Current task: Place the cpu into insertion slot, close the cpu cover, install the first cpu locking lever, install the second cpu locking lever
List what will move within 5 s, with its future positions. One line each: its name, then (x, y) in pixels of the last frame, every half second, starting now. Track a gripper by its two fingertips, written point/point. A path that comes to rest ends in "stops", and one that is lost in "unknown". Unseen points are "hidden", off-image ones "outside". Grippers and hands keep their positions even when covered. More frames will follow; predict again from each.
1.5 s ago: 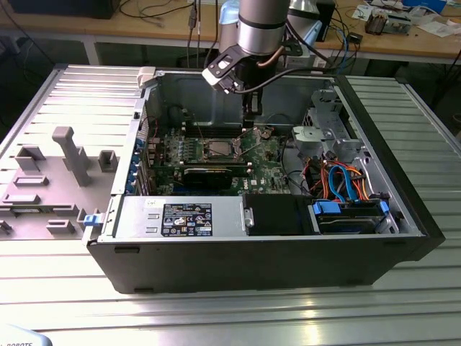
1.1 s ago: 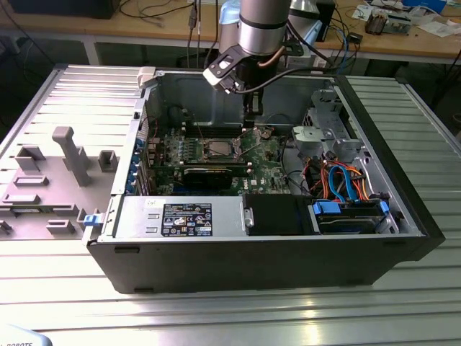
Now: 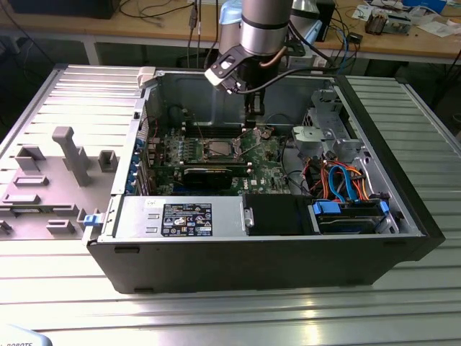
gripper: (249, 127)/(249, 126) (250, 127)/(250, 126) (251, 127)/(251, 126) (251, 127)/(251, 127) (252, 127)/(252, 127) (256, 127)/(256, 127) (258, 127)/(258, 127) (258, 127)/(258, 127) (261, 128)/(261, 127) stops

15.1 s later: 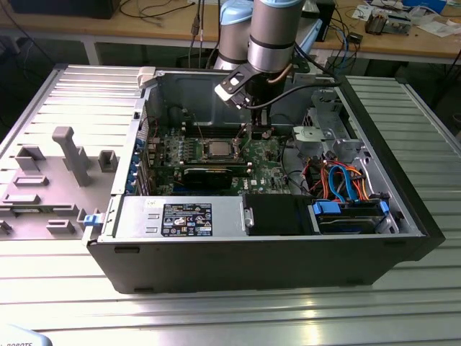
metal cpu cover: (243, 138) (243, 138) (242, 138) (241, 138) (240, 138) (239, 137) (237, 137) (236, 137) (225, 144) (220, 147) (220, 147)
gripper: (256, 138)/(255, 138) (255, 138)/(255, 138) (254, 138)/(254, 138) (253, 138)/(253, 138) (250, 138)/(250, 138) (248, 138)/(247, 138) (246, 138)/(246, 138) (244, 138)/(244, 138) (243, 138)/(243, 138) (241, 138)/(241, 138) (236, 138)/(236, 138)

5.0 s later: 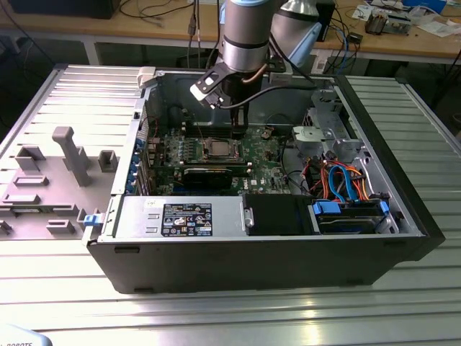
gripper: (236, 138)/(236, 138) (232, 138)/(232, 138) (228, 139)/(228, 138) (227, 139)/(227, 139) (227, 139)/(227, 139) (227, 139)/(227, 139) (222, 139)/(222, 139) (218, 142)/(218, 142) (213, 145)/(213, 145) (212, 148)/(212, 148) (211, 149)/(211, 149)

